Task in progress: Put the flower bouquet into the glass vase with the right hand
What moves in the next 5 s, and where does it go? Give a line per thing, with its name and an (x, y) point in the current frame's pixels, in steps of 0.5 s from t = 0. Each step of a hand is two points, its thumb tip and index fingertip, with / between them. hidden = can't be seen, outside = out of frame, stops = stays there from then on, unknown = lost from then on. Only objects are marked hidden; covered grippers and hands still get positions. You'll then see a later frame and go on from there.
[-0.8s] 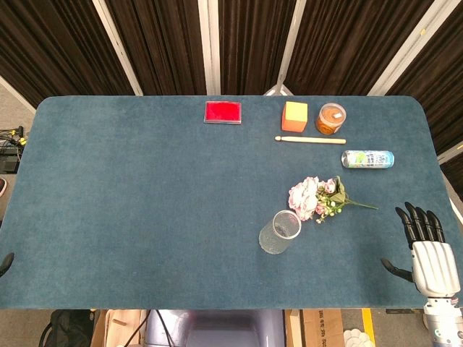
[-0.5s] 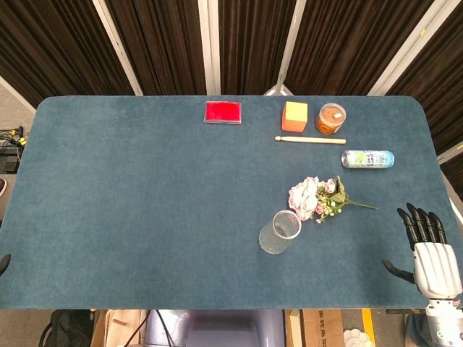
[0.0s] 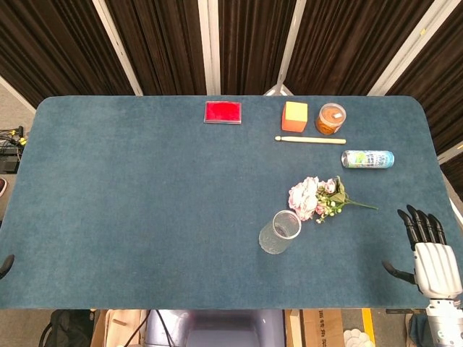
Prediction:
pink and white flower bouquet: (321, 199) (321, 199) (321, 199) (321, 199) (321, 199) (321, 199) (321, 194) (326, 177) (354, 154) (359, 161) (337, 168)
right robot hand: (383, 262)/(399, 210) (369, 257)/(381, 205) (350, 239)/(357, 188) (332, 224)/(334, 175) (316, 220)/(316, 175) (314, 216)/(310, 177) (315, 206)/(313, 175) (324, 189)/(327, 156) (346, 163)/(351, 140) (347, 173)/(355, 150) (325, 181)/(333, 156)
left robot hand: (13, 256)/(0, 210) (12, 257)/(0, 210) (12, 255)/(0, 210) (12, 254)/(0, 209) (16, 253)/(0, 208) (16, 252)/(0, 209) (17, 253)/(1, 210) (15, 254)/(0, 210) (11, 251)/(0, 207) (8, 251)/(0, 206) (5, 251)/(0, 206)

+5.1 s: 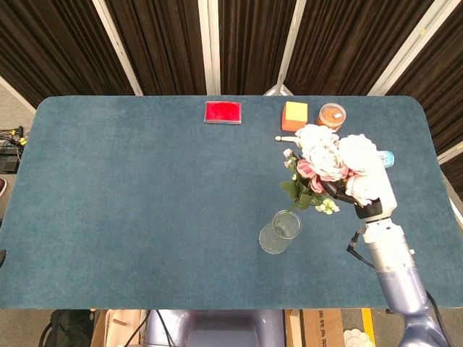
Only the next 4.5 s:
pink and white flower bouquet: (331, 169) (321, 170) (336, 170) (344, 171) (336, 178) (320, 191) (293, 214) (281, 225) stops
right robot hand: (320, 182)/(327, 156) (313, 181)/(317, 155) (327, 179)/(333, 155) (333, 179)/(339, 156) (328, 186)/(333, 162) (315, 200)/(319, 169) (310, 223)/(299, 169) (315, 231)/(311, 163) (358, 233)/(370, 170) (391, 254)/(407, 201)

